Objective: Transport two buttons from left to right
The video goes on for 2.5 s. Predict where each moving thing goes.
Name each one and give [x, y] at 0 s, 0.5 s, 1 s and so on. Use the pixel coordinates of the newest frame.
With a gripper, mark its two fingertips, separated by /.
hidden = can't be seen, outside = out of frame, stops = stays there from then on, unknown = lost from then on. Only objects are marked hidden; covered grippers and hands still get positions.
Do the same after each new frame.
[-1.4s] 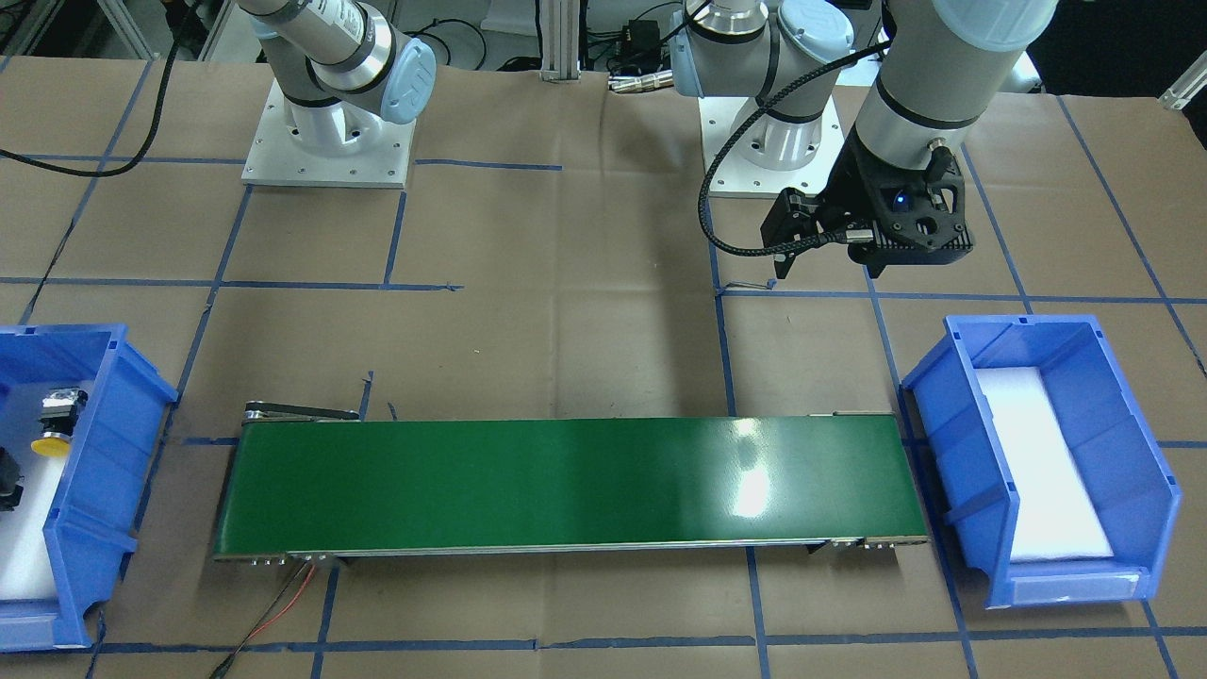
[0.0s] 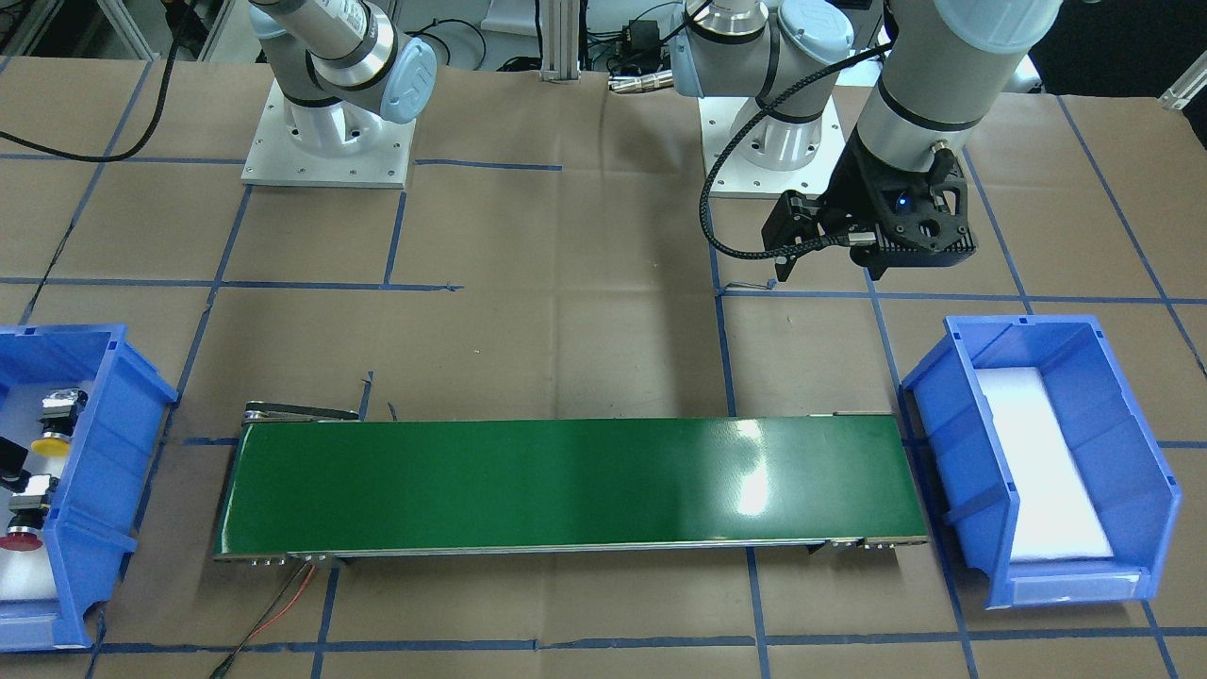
robot's right gripper: [22, 484]/outside outside [218, 351]/[112, 350] [343, 245]/[241, 253] [344, 214]/[242, 221] [343, 217]/[242, 220]

